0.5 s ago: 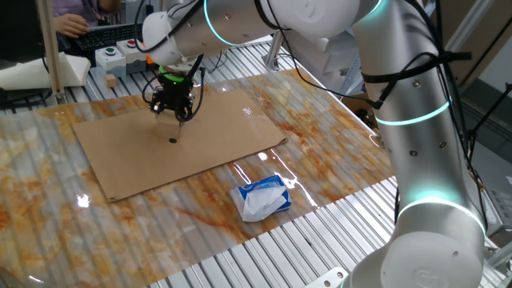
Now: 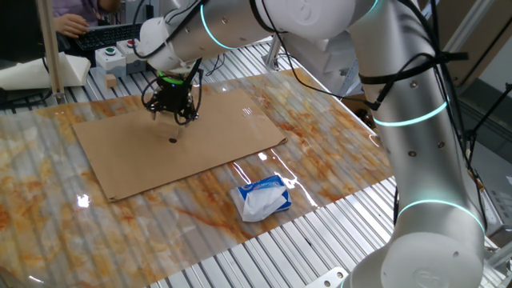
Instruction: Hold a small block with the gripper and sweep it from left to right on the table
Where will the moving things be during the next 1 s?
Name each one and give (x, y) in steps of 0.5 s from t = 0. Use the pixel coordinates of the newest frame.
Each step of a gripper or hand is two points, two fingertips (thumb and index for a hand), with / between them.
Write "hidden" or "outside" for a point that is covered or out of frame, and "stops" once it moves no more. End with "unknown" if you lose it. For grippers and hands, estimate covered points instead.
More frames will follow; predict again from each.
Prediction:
human hand: (86, 22)/(88, 29) (86, 22)/(88, 29) (90, 14)/(97, 21)
gripper: (158, 120)/(182, 126) (156, 113)/(188, 120) (163, 94)/(197, 100)

